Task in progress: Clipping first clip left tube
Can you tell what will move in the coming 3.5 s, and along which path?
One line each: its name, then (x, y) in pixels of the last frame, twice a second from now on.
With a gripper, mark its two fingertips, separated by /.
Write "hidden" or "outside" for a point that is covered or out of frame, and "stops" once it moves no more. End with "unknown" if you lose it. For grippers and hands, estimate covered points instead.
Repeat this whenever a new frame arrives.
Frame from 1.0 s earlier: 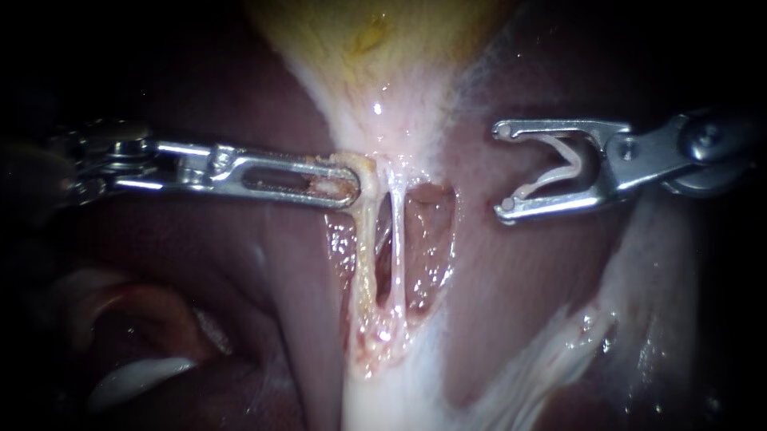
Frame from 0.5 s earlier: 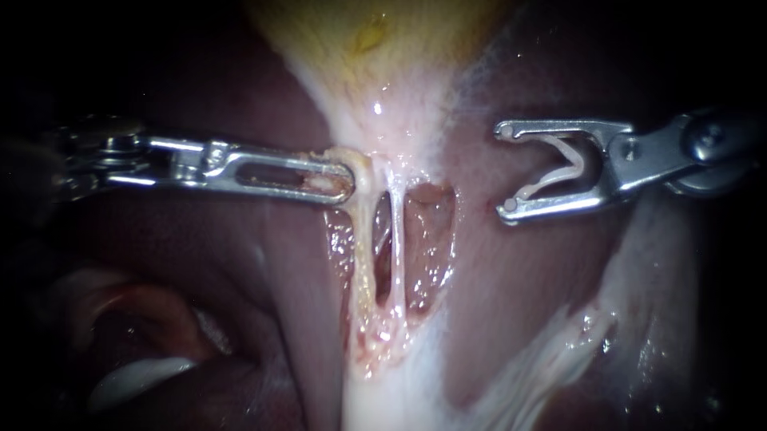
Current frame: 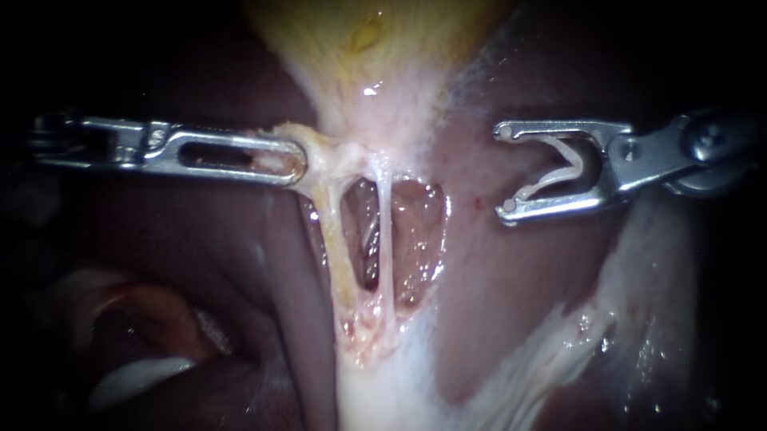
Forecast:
white surgical clip: (549, 164) (531, 178) (463, 233) (411, 269) (380, 290) (362, 302) (346, 309) (332, 310)
right gripper: (496, 129)/(499, 212) (477, 142)/(478, 224) (415, 200)/(413, 277) (370, 239)/(365, 312) (340, 264)/(335, 333) (320, 279)/(317, 344) (302, 291)/(302, 349) (285, 298)/(289, 346)

